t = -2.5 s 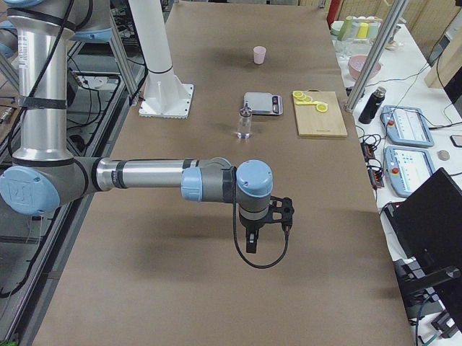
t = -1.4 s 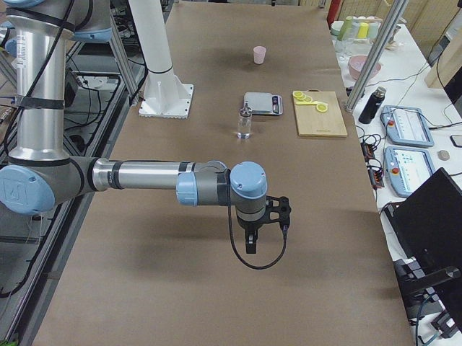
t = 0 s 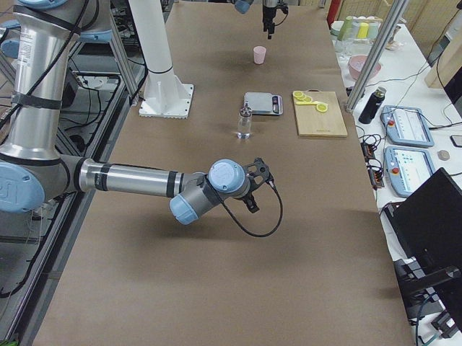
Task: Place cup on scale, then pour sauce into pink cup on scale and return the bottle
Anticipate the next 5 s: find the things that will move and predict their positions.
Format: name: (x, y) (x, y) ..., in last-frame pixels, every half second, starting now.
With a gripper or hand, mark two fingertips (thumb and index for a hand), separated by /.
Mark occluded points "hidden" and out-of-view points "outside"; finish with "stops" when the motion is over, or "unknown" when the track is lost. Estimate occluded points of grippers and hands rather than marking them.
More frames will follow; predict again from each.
pink cup: (259, 55) (259, 55) (259, 55) (259, 55) (259, 55) (260, 55) (260, 55) (261, 55) (262, 63) (262, 71) (263, 79)
robot's left gripper: (264, 33)/(267, 40) (258, 37)/(261, 44) (253, 41)/(257, 48) (253, 44)/(256, 51) (253, 48)/(256, 54) (255, 52)/(255, 53) (256, 52)/(256, 52) (258, 52)/(258, 52) (258, 60)/(258, 60) (259, 70)/(259, 70) (255, 77)/(256, 77)
robot's right gripper: (241, 183)/(253, 204) (245, 169)/(258, 187) (244, 160)/(257, 177) (239, 149)/(251, 165) (240, 139)/(252, 154) (237, 134)/(249, 148) (237, 128)/(251, 139) (236, 121)/(250, 130) (234, 120)/(248, 129) (233, 119)/(247, 127) (234, 115)/(248, 124)

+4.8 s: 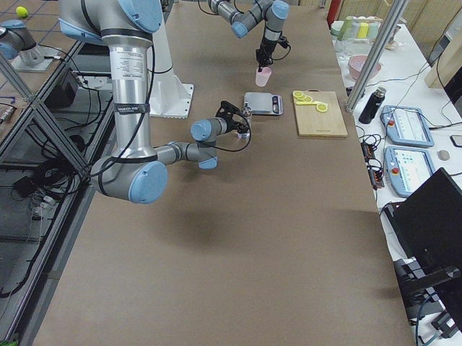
pink cup: (263, 76) (263, 82) (263, 88) (261, 92) (259, 94) stops
clear glass sauce bottle: (245, 123) (245, 123) (245, 123) (245, 123) (245, 123) (245, 123) (245, 123) (247, 124) (251, 124) (257, 120) (263, 117)
robot's left gripper: (257, 75)/(257, 75) (258, 81)/(258, 81) (259, 86)/(259, 86) (256, 89)/(257, 89) (254, 90)/(254, 91) (253, 90)/(255, 92) (254, 83)/(261, 90) (257, 68)/(262, 75) (262, 46)/(266, 54) (273, 24)/(275, 32) (280, 8)/(280, 16)
robot's right gripper: (234, 116)/(248, 125) (234, 115)/(248, 124) (238, 117)/(252, 125) (241, 115)/(255, 124) (242, 114)/(256, 123) (242, 115)/(256, 123) (244, 112)/(257, 121) (246, 115)/(256, 121) (254, 119)/(264, 125) (264, 116)/(274, 121) (264, 108)/(274, 111)

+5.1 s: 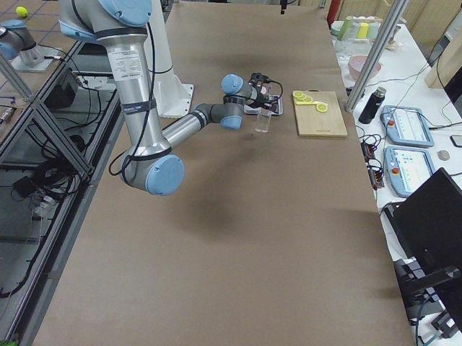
clear glass sauce bottle: (264, 116) (266, 112) (265, 110) (262, 109) (258, 110) (255, 110) (253, 108) (253, 108) (253, 109) (251, 108) (248, 107)
robot's left gripper: (280, 6)/(280, 15) (278, 4)/(278, 12) (273, 3)/(272, 11) (267, 4)/(265, 11) (263, 3)/(260, 10) (258, 1)/(256, 8) stops
robot's right gripper: (264, 107)/(275, 111) (266, 104)/(276, 105) (264, 104)/(275, 106) (261, 104)/(271, 105) (257, 107)/(268, 107) (256, 106)/(266, 105) (254, 105)/(264, 104) (254, 106)/(265, 104) (254, 108)/(264, 105) (251, 110)/(262, 107) (248, 109)/(258, 105)

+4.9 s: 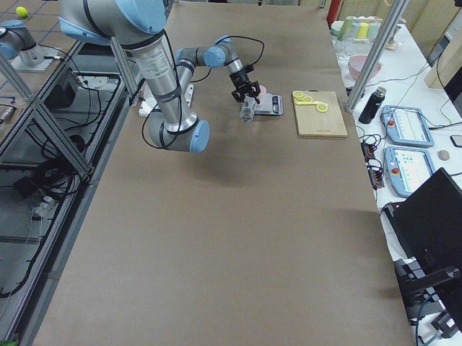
clear glass sauce bottle: (248, 107) (247, 108) (247, 108) (246, 107) (246, 107) (246, 107) (248, 106) (252, 104) (255, 107) (259, 110) (263, 123)
robot's right gripper: (248, 109)/(259, 105) (247, 110)/(257, 106) (246, 110)/(257, 106) (246, 109)/(257, 105) (246, 110)/(257, 106) (246, 111)/(257, 106) (248, 107)/(258, 103) (253, 102)/(263, 99) (256, 96)/(266, 95) (260, 97)/(271, 98) (262, 113)/(274, 116)

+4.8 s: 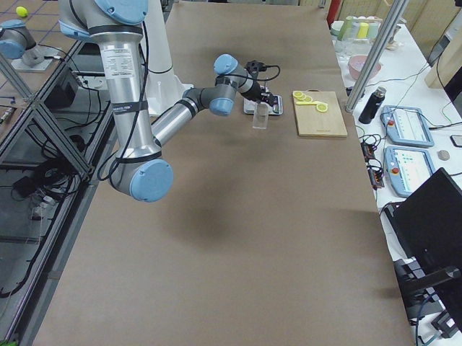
clear glass sauce bottle: (261, 112) (265, 137) (261, 150) (256, 161) (253, 170) (252, 173) (253, 179) (255, 185) stops
robot's right gripper: (261, 105)/(273, 107) (265, 126)/(277, 130) (260, 145)/(273, 150) (254, 154)/(267, 159) (250, 160)/(263, 166) (249, 161)/(263, 167) (253, 172)/(266, 178) (254, 174)/(267, 180) (253, 172)/(267, 179) (251, 173)/(266, 180) (246, 176)/(264, 186)

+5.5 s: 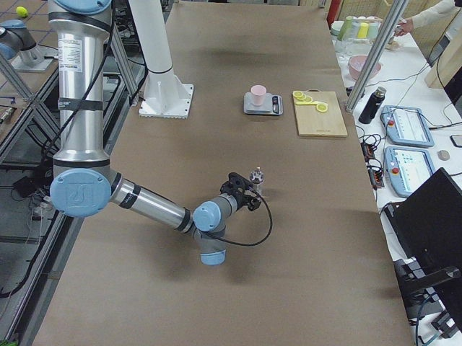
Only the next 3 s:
human hand: (396, 27)/(393, 33) (415, 14)/(410, 20) (430, 8)/(426, 13) (436, 7)/(435, 11) outside outside outside
robot's right gripper: (240, 185)/(258, 196) (239, 197)/(256, 213) (250, 216)/(261, 239) (261, 231)/(266, 257) (277, 235)/(278, 263) (271, 222)/(269, 249) (256, 215)/(253, 243)

